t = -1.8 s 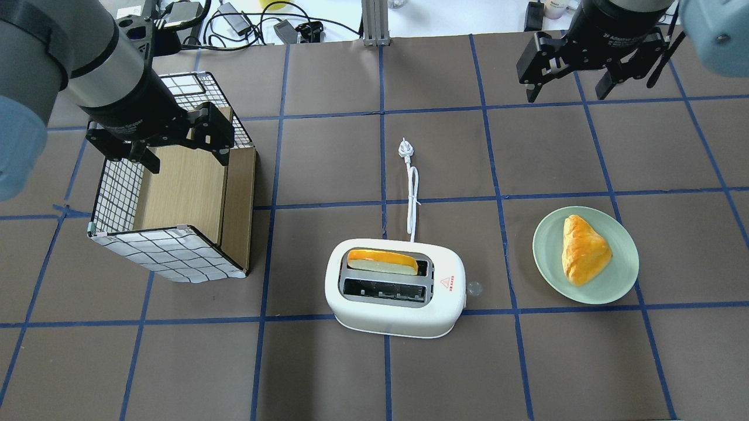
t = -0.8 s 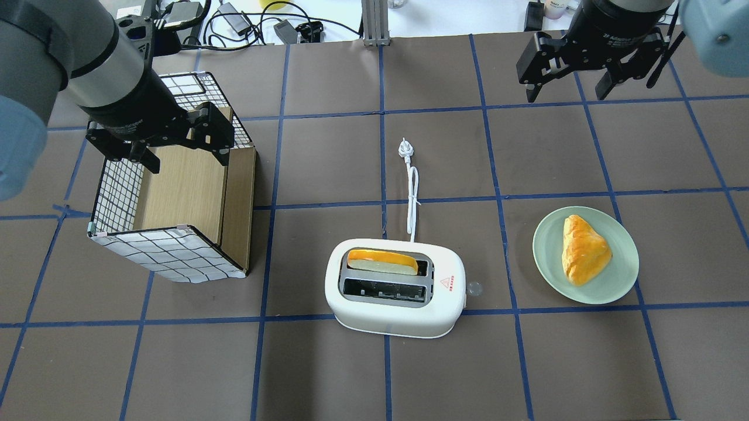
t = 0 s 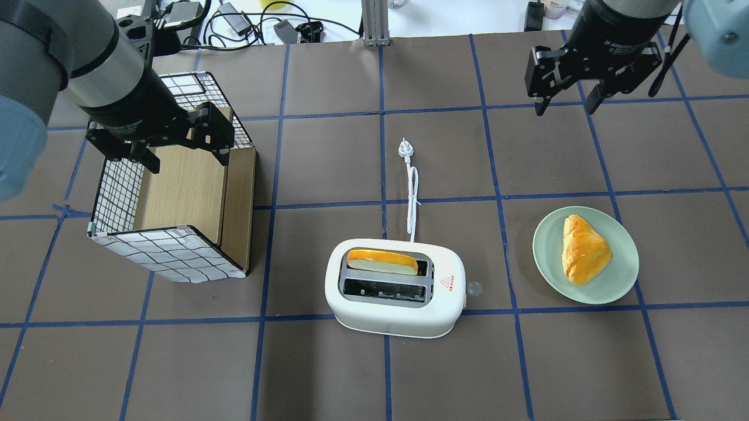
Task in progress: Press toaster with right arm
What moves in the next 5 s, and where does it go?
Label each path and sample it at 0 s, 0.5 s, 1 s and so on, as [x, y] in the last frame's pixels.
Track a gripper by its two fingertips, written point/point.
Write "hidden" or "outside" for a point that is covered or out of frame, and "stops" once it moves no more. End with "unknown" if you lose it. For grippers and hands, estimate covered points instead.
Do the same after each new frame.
robot's right gripper: [505, 71]/[556, 66] [527, 118]/[528, 118] [509, 158]/[509, 158] [482, 182]/[482, 182] [472, 197]/[472, 197] [467, 214]/[467, 214] [460, 214]/[460, 214] [458, 223]/[458, 223] [457, 226]/[458, 226] [457, 228]/[457, 228] [456, 234]/[457, 234]

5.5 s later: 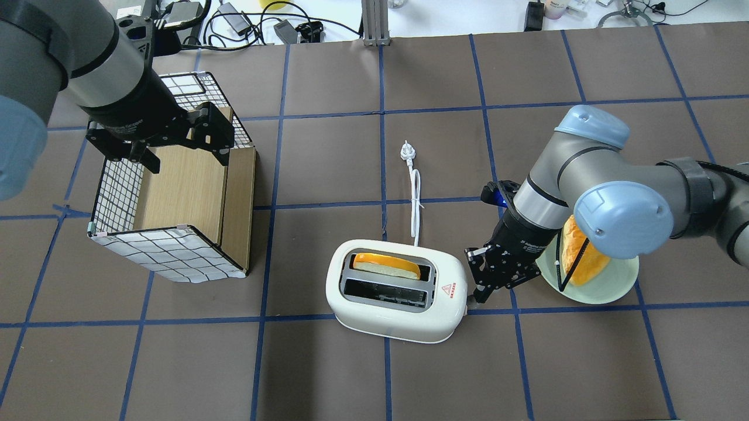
robot's right gripper: [456, 235]/[456, 235] [455, 235]/[455, 235] [454, 233]/[454, 233] [455, 226]/[455, 226] [471, 191]/[472, 191] [491, 123]/[522, 122] [506, 60]/[562, 48] [513, 49]/[570, 31] [502, 51]/[559, 39] [496, 61]/[551, 52] [501, 58]/[558, 48]

